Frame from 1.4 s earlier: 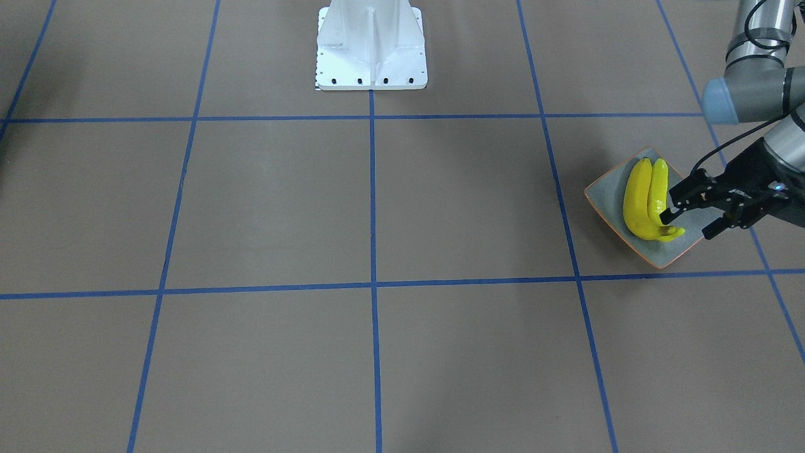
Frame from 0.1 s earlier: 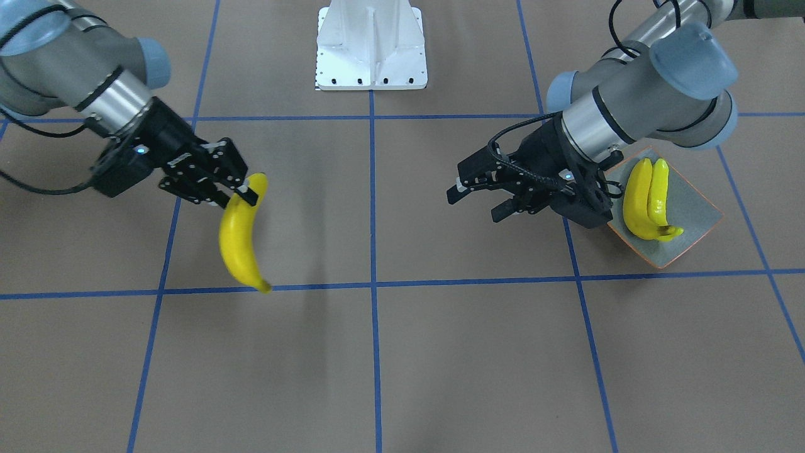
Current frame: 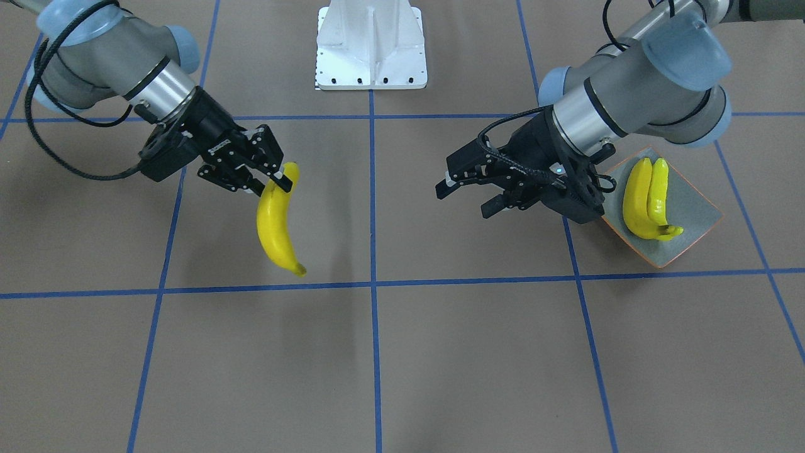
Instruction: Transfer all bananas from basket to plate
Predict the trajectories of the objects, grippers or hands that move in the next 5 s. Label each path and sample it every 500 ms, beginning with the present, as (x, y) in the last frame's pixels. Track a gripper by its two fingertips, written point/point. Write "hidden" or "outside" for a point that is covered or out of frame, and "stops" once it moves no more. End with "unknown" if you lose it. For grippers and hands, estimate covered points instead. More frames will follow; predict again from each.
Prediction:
yellow banana: (275, 220) (293, 205) (311, 189) (325, 176) (331, 169) (343, 165) (404, 185) (464, 204) (541, 221) (603, 221) (630, 210)
robot's left gripper: (482, 213)/(440, 194) (440, 202)/(396, 182) (401, 192)/(356, 175) (372, 182)/(325, 165) (355, 178)/(310, 162) (339, 172)/(313, 163) (339, 171)/(318, 165) (407, 205)/(388, 203) (538, 233)/(520, 231) (627, 236)/(607, 234) (632, 211)/(610, 212)
robot's right gripper: (289, 189)/(272, 198) (317, 160)/(300, 171) (327, 151)/(310, 161) (339, 137)/(322, 149) (345, 126)/(329, 139) (347, 124)/(331, 138) (341, 111)/(312, 136) (285, 116)/(250, 143) (241, 154)/(204, 172) (233, 174)/(197, 188) (233, 182)/(196, 195)

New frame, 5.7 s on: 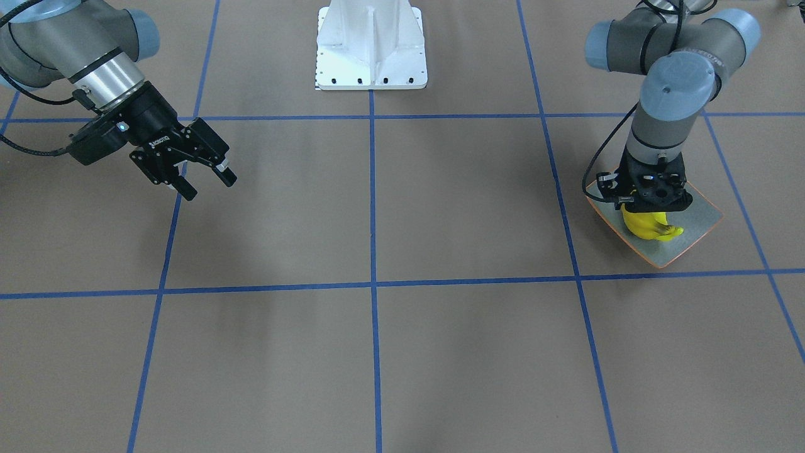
robot's left gripper: (641, 205)/(618, 206) (638, 205)/(615, 206) (649, 206)/(602, 206) (622, 203)/(572, 200) (597, 193)/(547, 190) stops
robot's right gripper: (232, 184)/(196, 197) (232, 184)/(196, 197) (232, 182)/(196, 196) (190, 187)/(154, 197) (70, 198)/(29, 202) outside outside outside outside outside outside

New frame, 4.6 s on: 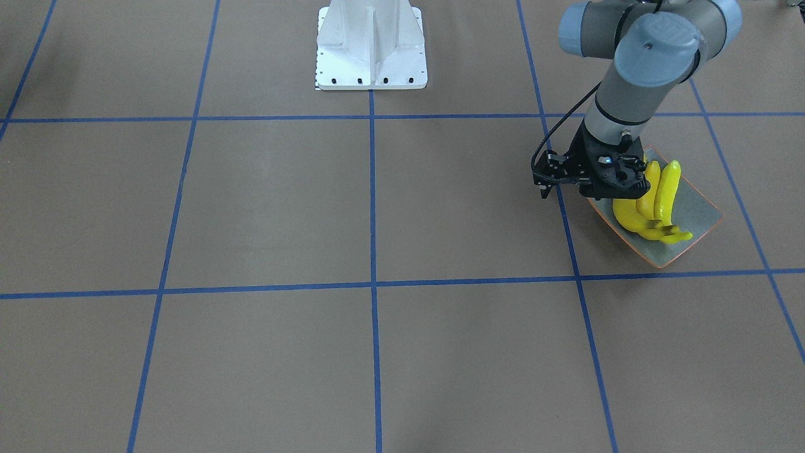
yellow banana: hidden hidden hidden hidden (1, 258) (156, 248) (293, 234) (342, 212) (378, 195) (392, 189) (401, 182)
robot's left gripper: (594, 197)/(546, 195) (594, 197)/(545, 195) (591, 197)/(542, 194) (575, 206)/(527, 199) (550, 229)/(506, 218) (520, 230)/(475, 213) (493, 219)/(448, 196) (466, 197)/(424, 166) (448, 172)/(410, 136) (432, 160)/(396, 122) (421, 154)/(386, 116)
robot's right gripper: outside outside outside outside (11, 241)/outside (189, 239)/(170, 243) (309, 206)/(291, 212) (369, 177)/(350, 185) (384, 167)/(366, 176) (399, 160)/(380, 169) (405, 155)/(387, 164)

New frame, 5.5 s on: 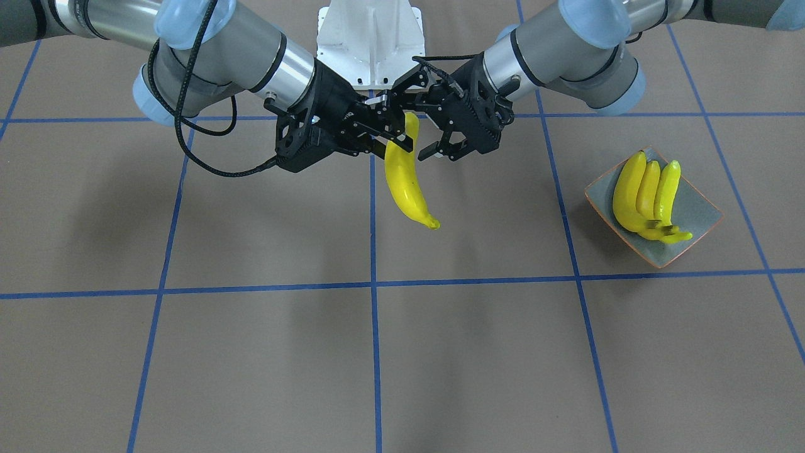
yellow banana: (405, 175) (415, 180) (426, 185) (436, 190) (515, 210) (593, 229) (672, 225) (708, 224) (719, 223) (715, 222) (711, 221)
robot's left gripper: (419, 156)/(386, 120) (410, 152)/(388, 127) (405, 147)/(391, 132) (442, 166)/(428, 154) (529, 202)/(513, 193) (603, 197)/(583, 191) (679, 194)/(658, 191) (718, 189)/(696, 186) stops
robot's right gripper: (409, 148)/(391, 157) (410, 145)/(392, 154) (409, 138)/(384, 153) (353, 134)/(317, 158) (289, 164)/(256, 182) (267, 172)/(235, 188) (262, 174)/(231, 190) stops

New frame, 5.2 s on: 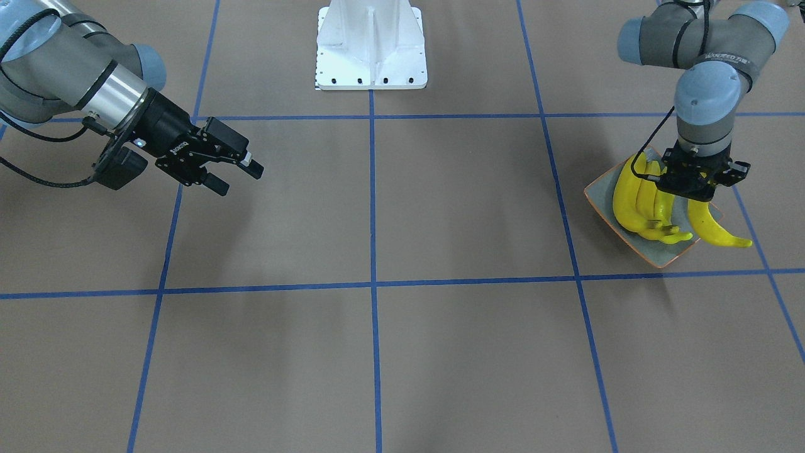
yellow banana: (709, 220) (691, 207) (685, 202) stops
robot's left gripper: (714, 187)/(696, 183) (727, 193)/(679, 182) (715, 196)/(663, 182) (756, 190)/(699, 178) (804, 185)/(747, 176) outside/(772, 178) outside/(798, 187) outside/(803, 186) outside/(795, 185) stops
robot's right gripper: (260, 175)/(229, 191) (260, 174)/(229, 190) (235, 176)/(205, 191) (118, 201)/(88, 212) outside outside outside outside outside outside outside

